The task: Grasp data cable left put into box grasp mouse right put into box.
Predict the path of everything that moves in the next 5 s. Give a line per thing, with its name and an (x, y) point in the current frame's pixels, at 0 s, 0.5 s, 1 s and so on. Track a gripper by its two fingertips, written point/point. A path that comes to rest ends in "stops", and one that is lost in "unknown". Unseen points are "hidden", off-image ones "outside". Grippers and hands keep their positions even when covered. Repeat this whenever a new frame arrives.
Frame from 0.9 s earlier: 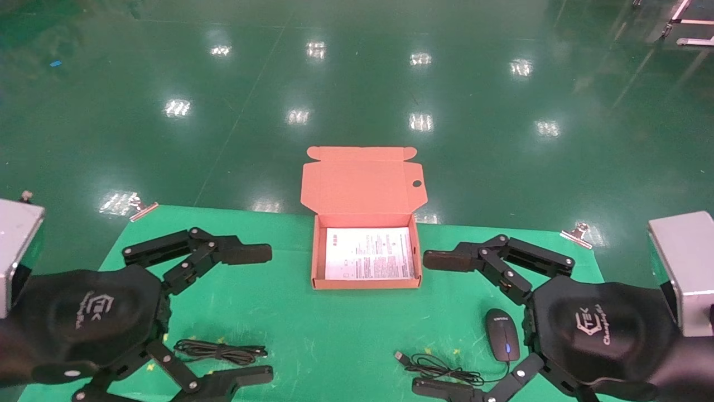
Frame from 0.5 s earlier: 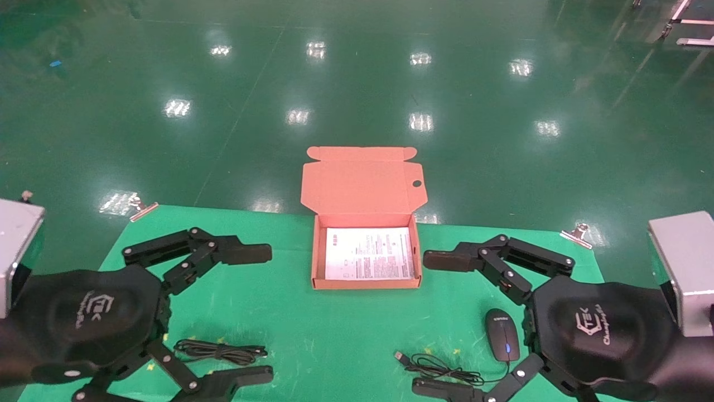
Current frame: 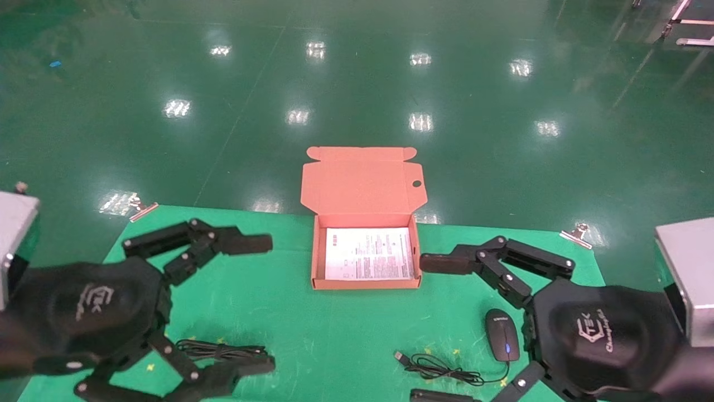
bundled black data cable: (221, 352) (221, 352) (221, 352) (221, 352) (221, 352) (221, 352) (221, 352) (222, 348) (224, 343) (211, 307) (225, 213)
black wired mouse: (502, 335) (502, 335) (502, 335) (502, 335) (502, 335) (502, 335) (502, 335) (502, 335) (502, 334) (487, 293) (424, 182)
robot's left gripper: (262, 362)/(263, 264) (270, 399)/(280, 314) (232, 396)/(255, 335) (214, 376)/(235, 327) (218, 370)/(229, 325) (213, 370)/(221, 327) (212, 366)/(219, 326) (215, 363)/(221, 332) (218, 356)/(221, 339) (211, 343)/(212, 336) (212, 239)/(212, 233)
robot's right gripper: (430, 377)/(433, 281) outside/(413, 318) (470, 378)/(439, 326) (484, 393)/(455, 347) (471, 395)/(452, 349) (469, 388)/(453, 344) (469, 386)/(453, 344) (466, 381)/(453, 347) (462, 375)/(454, 354) (462, 340)/(460, 334) (439, 164)/(440, 161)

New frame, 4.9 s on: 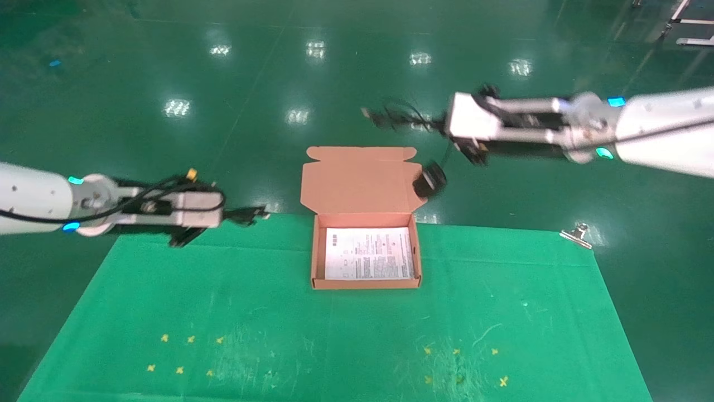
bundled black data cable: (224, 214) (228, 205) (231, 196) (226, 196) (209, 207) (199, 214) (224, 216) (279, 220) (317, 227) (356, 234) (371, 237)
black wired mouse: (430, 181) (404, 188) (379, 195) (359, 211) (346, 243) (342, 263) (353, 267) (363, 269) stops
robot's left gripper: (206, 265)/(207, 259) (234, 168)/(234, 162) (229, 178)/(229, 172) (190, 218)/(191, 212) (182, 222)/(182, 216) (182, 223)/(183, 217) (203, 225)/(204, 220) (266, 223)/(267, 218) (329, 226)/(330, 221) (357, 237)/(358, 232) (357, 240)/(358, 233)
robot's right gripper: (453, 201)/(453, 198) (377, 80)/(377, 77) (351, 106)/(352, 103) (339, 172)/(339, 169) (333, 208)/(333, 205) (359, 223)/(360, 221) (366, 225)/(367, 222) (409, 208)/(414, 197) (487, 190)/(500, 162) (521, 193)/(543, 150) (524, 194)/(548, 147)

